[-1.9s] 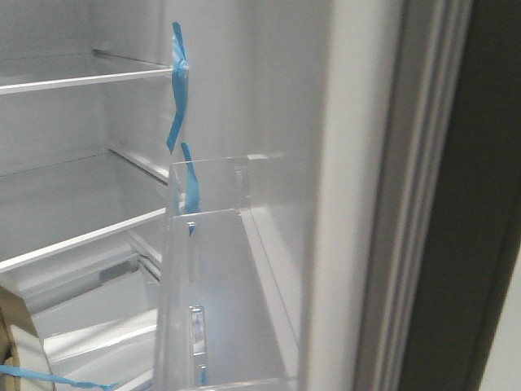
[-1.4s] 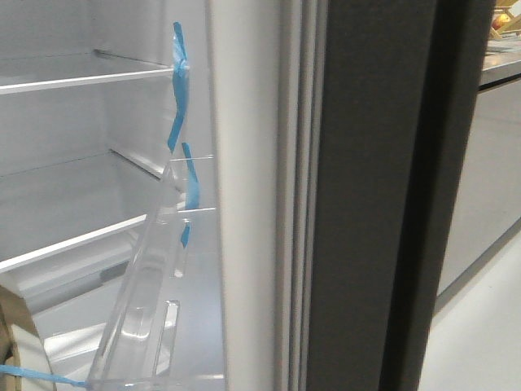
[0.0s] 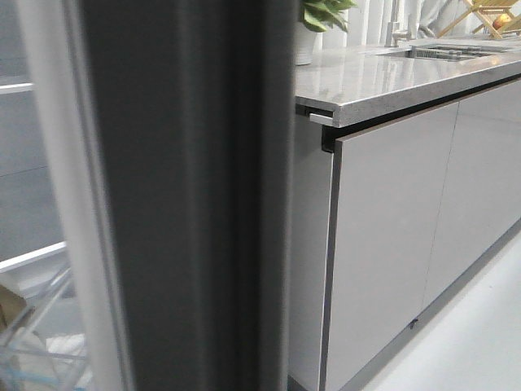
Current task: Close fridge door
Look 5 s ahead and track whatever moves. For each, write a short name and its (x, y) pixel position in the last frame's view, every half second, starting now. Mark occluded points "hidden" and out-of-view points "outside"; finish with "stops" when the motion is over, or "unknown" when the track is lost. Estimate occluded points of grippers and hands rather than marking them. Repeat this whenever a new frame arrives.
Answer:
dark gray fridge door: (169, 194) (159, 194) (149, 194) (146, 194) stops

